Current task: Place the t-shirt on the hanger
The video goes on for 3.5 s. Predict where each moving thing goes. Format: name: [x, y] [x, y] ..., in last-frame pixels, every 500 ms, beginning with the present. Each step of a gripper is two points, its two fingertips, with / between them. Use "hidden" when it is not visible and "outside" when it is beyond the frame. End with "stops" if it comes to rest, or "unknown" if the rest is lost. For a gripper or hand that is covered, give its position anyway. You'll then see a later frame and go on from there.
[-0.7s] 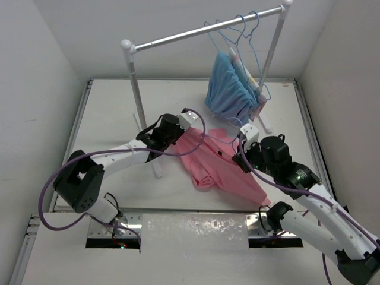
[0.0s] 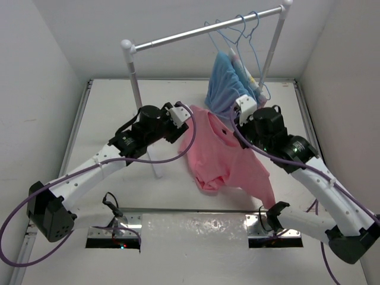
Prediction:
pink t-shirt: [226, 154] [222, 128] [219, 102] [220, 107] stops
blue wire hanger: [229, 123] [227, 90] [226, 56] [226, 66] stops
robot's left gripper: [176, 117]/[184, 128] [161, 120]/[171, 131] [160, 122]/[170, 133] [159, 123]/[169, 134] [156, 131]/[164, 139] [122, 143]/[135, 149] [113, 148]/[126, 153] unknown
robot's right gripper: [235, 132]/[236, 131] [227, 76]/[228, 76] [225, 56]/[226, 56] [226, 70]/[231, 68] [237, 106]/[263, 96] [263, 161]/[287, 157] [260, 168]/[283, 169] unknown

